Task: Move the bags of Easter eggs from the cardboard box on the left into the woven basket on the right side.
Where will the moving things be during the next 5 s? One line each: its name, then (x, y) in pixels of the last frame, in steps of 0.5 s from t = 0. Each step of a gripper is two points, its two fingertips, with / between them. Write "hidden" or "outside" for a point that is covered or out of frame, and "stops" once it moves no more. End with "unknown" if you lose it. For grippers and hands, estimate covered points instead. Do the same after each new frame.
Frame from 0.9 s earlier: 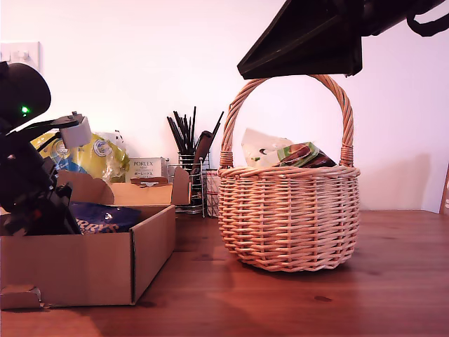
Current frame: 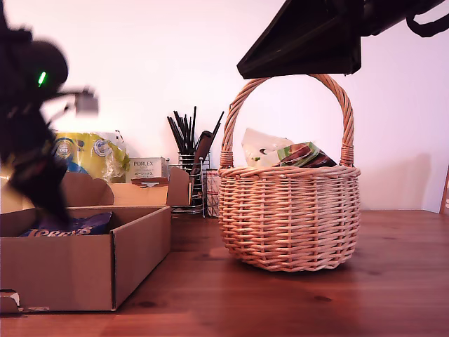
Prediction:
blue Terry's chocolate bag: (66, 234) (66, 234) (66, 234) (67, 236) (70, 242) (73, 249) (74, 249) (80, 229) (96, 203) (143, 155) (233, 97)
bright green candy bag: hidden hidden hidden hidden hidden hidden (34, 250) (38, 229) (56, 206) (105, 164) (206, 119)
open cardboard box: (74, 244) (74, 244) (74, 244) (75, 245) (78, 245) (81, 246) (81, 246) (85, 243) stops
left gripper: (67, 228)/(65, 224) (63, 206)/(55, 203) (71, 209)/(38, 206) (84, 211)/(21, 217) (79, 238)/(16, 243) (74, 265)/(10, 269) (56, 258)/(31, 258) (66, 230)/(44, 225) (79, 201)/(61, 196) (124, 152)/(107, 149) (218, 102)/(203, 103)
right gripper: (244, 78)/(237, 67) (244, 78)/(237, 67) (244, 77)/(237, 66) (242, 73)/(235, 62) (241, 71)/(234, 60) (239, 69)/(233, 58) (239, 69)/(233, 57) (239, 69)/(233, 57) (254, 77)/(248, 66) (290, 71)/(283, 60) (349, 68)/(341, 58)

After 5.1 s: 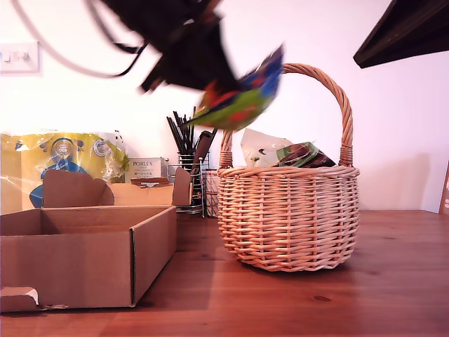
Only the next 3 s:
blue Terry's chocolate bag: (253, 85) (271, 112) (288, 140) (300, 154) (304, 150) (308, 146) (311, 144)
bright green candy bag: (228, 110) (251, 137) (274, 165) (288, 181) hidden hidden hidden
white candy bag: (267, 154) hidden hidden hidden hidden hidden (258, 177)
left gripper: (239, 92)/(224, 93) (258, 128)/(244, 129) (278, 165)/(263, 165) (278, 174)/(264, 173) (250, 141)/(238, 140) (223, 109)/(211, 106) (206, 89)/(195, 86)
right gripper: (361, 68)/(354, 58) (364, 68)/(356, 58) (366, 68)/(358, 58) (372, 65)/(365, 55) (385, 57)/(378, 48) (397, 49)/(390, 41) (404, 44)/(398, 36)

